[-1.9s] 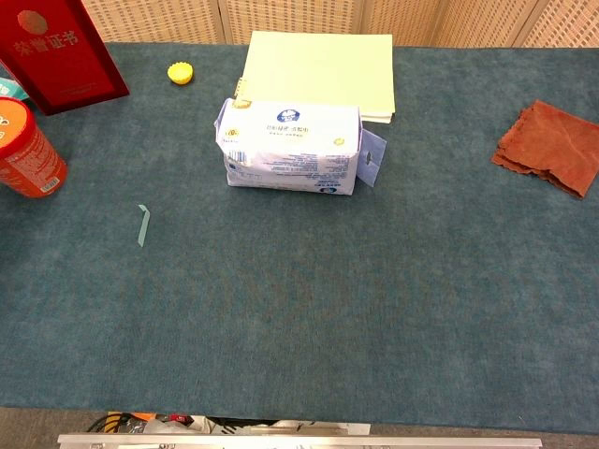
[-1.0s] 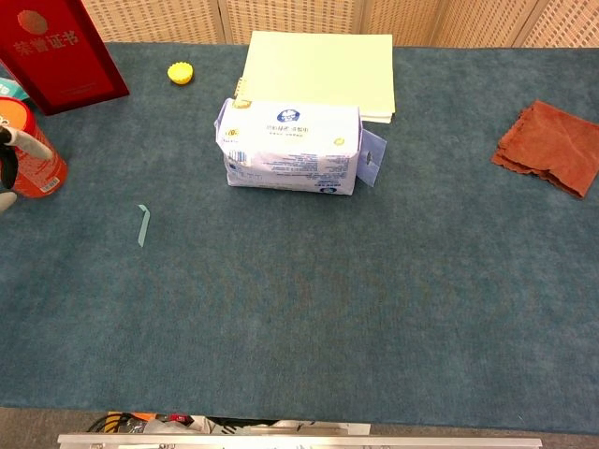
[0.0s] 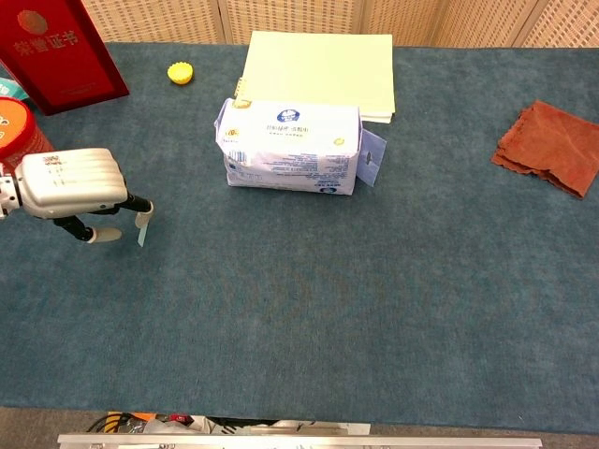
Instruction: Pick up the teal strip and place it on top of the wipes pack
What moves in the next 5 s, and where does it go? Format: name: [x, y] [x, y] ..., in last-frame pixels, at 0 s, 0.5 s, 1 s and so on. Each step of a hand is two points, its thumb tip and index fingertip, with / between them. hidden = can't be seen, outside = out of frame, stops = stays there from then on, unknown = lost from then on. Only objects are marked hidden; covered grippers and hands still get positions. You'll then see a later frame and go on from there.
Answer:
teal strip: [144, 224] [144, 224] [144, 224] [144, 224] [144, 224] [145, 225] [145, 226] [142, 227] [139, 223] [135, 207] [150, 180]
white robot hand: [120, 234]/[139, 225] [136, 233]/[157, 224] [142, 233]/[164, 224] [135, 234]/[155, 224] [135, 236]/[154, 228] [139, 239]/[154, 231] [141, 241]/[150, 233] [145, 239]/[147, 234] [148, 234]/[146, 229] [147, 216]/[144, 210] [161, 192]/[159, 186]

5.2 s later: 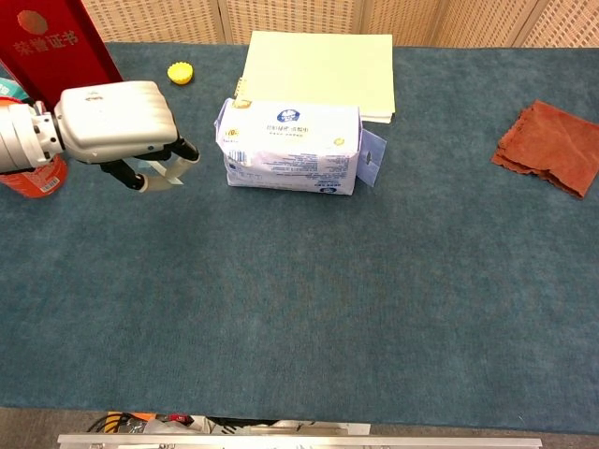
teal strip: [160, 169] [194, 155] [224, 140] [248, 131] [268, 134] [273, 134] [269, 132] [269, 133] stops
white robot hand: [171, 182]/[169, 177] [205, 168]/[202, 162] [235, 152]/[232, 146] [261, 143]/[258, 136] [282, 146]/[279, 139] [287, 144]/[284, 138] [282, 142]/[280, 136] [281, 142]/[279, 135] [279, 138]/[285, 130] [278, 135]/[309, 121] [273, 125]/[303, 114]

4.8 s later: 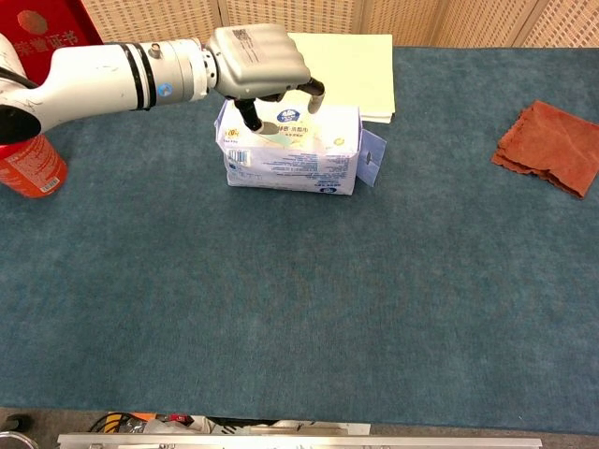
white robot hand: [278, 129]/[312, 112] [265, 118]/[290, 116] [254, 112]/[274, 116] [248, 115]/[265, 119] [241, 120]/[257, 125] [235, 119]/[250, 123] [234, 121]/[248, 126] [243, 120]/[257, 126] [246, 126]/[260, 130] [239, 120]/[253, 124] [231, 120]/[245, 123]

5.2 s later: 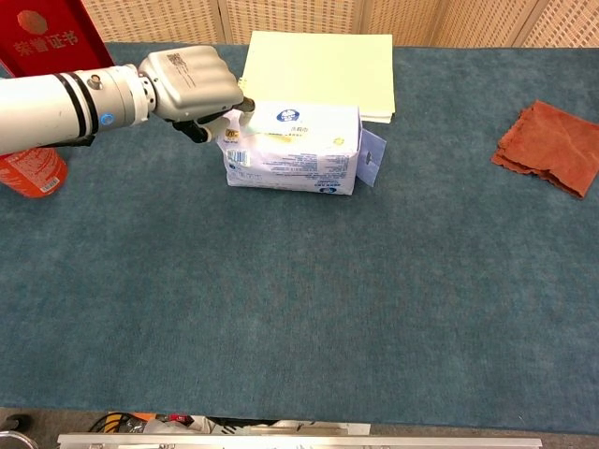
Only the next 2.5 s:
white robot hand: [228, 121]/[242, 124] [230, 128]/[242, 132] [236, 128]/[250, 132] [196, 68]/[213, 54] [15, 51]/[42, 30] outside

